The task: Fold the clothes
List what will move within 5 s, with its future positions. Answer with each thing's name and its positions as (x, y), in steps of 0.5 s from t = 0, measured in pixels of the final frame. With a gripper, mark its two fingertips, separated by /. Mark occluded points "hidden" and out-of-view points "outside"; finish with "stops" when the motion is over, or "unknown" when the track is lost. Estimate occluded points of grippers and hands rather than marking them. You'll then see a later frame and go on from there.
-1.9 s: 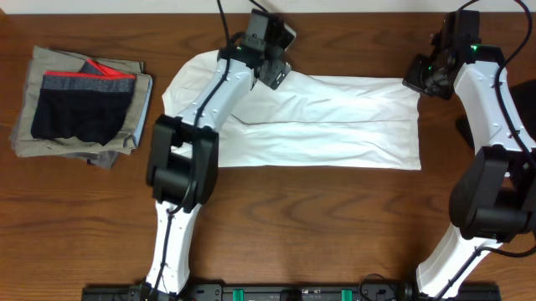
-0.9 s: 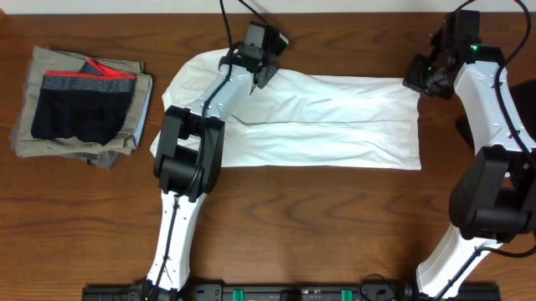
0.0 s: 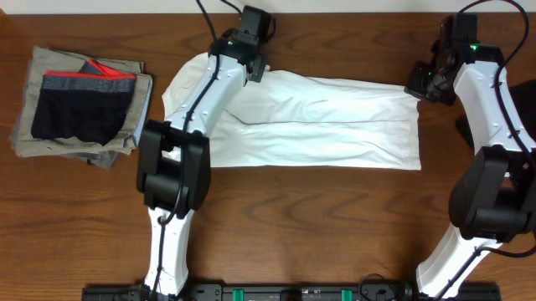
robot's left gripper: (238, 60)/(245, 62) (226, 68)/(255, 74) (248, 44)/(276, 63) (252, 49)/(270, 63) (250, 59)/(262, 68) (248, 67)/(254, 71) (240, 67)/(246, 69) (241, 61)/(264, 72) (252, 63)/(271, 78) (255, 67)/(264, 74) (257, 70)/(258, 71)

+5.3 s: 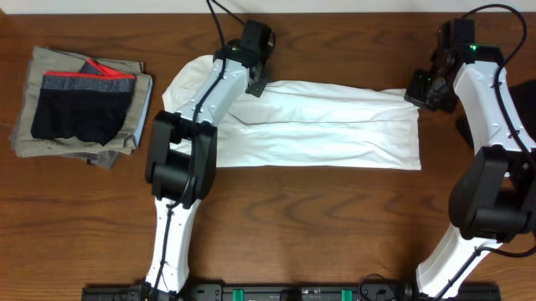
white T-shirt: (281, 120) (282, 125) (283, 129) (283, 130) (283, 130) (283, 130) (283, 130) (282, 131) (275, 134) stops
robot's left gripper: (247, 78)/(248, 78) (233, 87)/(233, 87) (218, 109)/(221, 109) (197, 126)/(200, 126) (184, 116)/(222, 111) (213, 109)/(250, 104) (222, 115)/(251, 112) (220, 119)/(220, 119) (204, 135)/(207, 134) (178, 146)/(192, 147) (158, 146)/(191, 146)
robot's right gripper: (417, 103)/(417, 103) (416, 107)/(416, 107) (416, 113)/(416, 113) (415, 119)/(417, 120) (399, 117)/(434, 132) (395, 115)/(434, 130) (394, 115)/(432, 130) (390, 115)/(428, 129) (390, 116)/(423, 128) (382, 121)/(415, 131) (380, 126)/(413, 136)

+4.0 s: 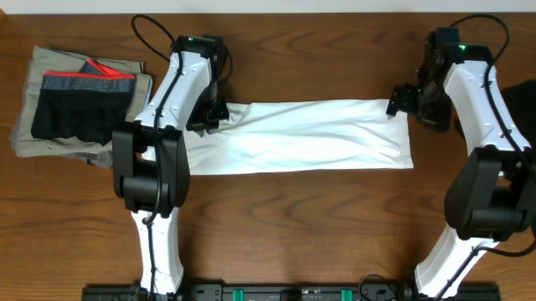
white T-shirt: (275, 135) (273, 136) (272, 136) (270, 137) (270, 137) (270, 137) (270, 137) (270, 137) (270, 137) (269, 137) (263, 139)
robot's left gripper: (202, 136)/(207, 135) (177, 146)/(191, 147) (158, 146)/(190, 146) (142, 144)/(181, 141) (115, 156)/(154, 146) (157, 128)/(199, 122) (181, 133)/(214, 132) (194, 145)/(219, 143) (203, 142)/(204, 142) (174, 144)/(175, 143) (135, 148)/(156, 143)
robot's right gripper: (389, 116)/(422, 128) (382, 121)/(415, 132) (380, 126)/(413, 136) (380, 125)/(413, 136) (380, 124)/(413, 135) (380, 122)/(413, 132) (378, 121)/(411, 132) (378, 121)/(411, 132) (374, 122)/(407, 131) stops

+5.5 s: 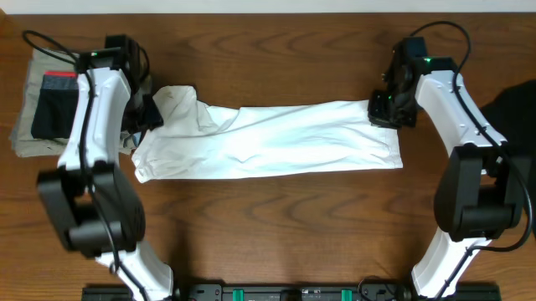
white T-shirt: (263, 139) (263, 139) (268, 138) (275, 137) (291, 134) (304, 134) stops
robot's left gripper: (126, 135)/(153, 127) (173, 140)/(184, 137) (178, 148)/(189, 145) (177, 148)/(192, 144) (182, 146)/(196, 141) (175, 131)/(194, 123) (167, 130)/(199, 116) stops
robot's right gripper: (372, 123)/(375, 123) (360, 137)/(360, 137) (367, 143)/(367, 143) (385, 138)/(385, 138) (409, 132)/(409, 132) (426, 117)/(426, 117) (441, 93)/(470, 105) (440, 121)/(466, 132) (428, 125)/(452, 135) (425, 119)/(445, 131) (417, 120)/(426, 130)

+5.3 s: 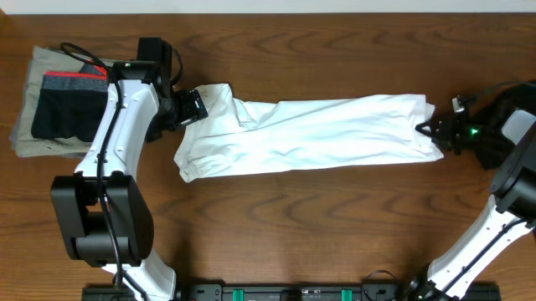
white T-shirt: (304, 134) (318, 135) (327, 136) (319, 137) (305, 136) (300, 137) stops
robot's right gripper: (416, 131)/(418, 133) (426, 133)/(426, 133) (453, 135)/(453, 135) (403, 126)/(403, 126) (375, 130)/(375, 130) (356, 137)/(364, 138) (352, 115)/(376, 117) (374, 109)/(392, 114) (360, 117)/(378, 121) (351, 120)/(353, 121) (325, 119)/(343, 122)

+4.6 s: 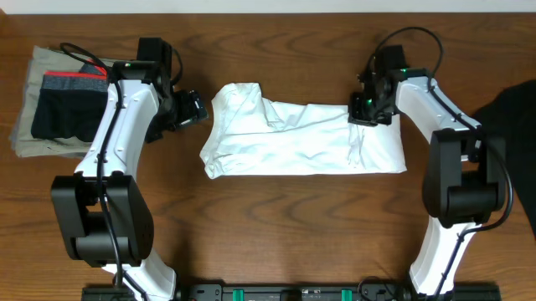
robot's right gripper: (348, 119)/(351, 119) (326, 121)/(345, 125) (358, 105)/(375, 108) (350, 122)/(359, 124) (342, 119)/(342, 119) (342, 120)/(370, 126) (385, 127)/(417, 128) (385, 135)/(417, 135) (385, 134)/(410, 137) (380, 133)/(393, 136) (390, 137)/(390, 137)

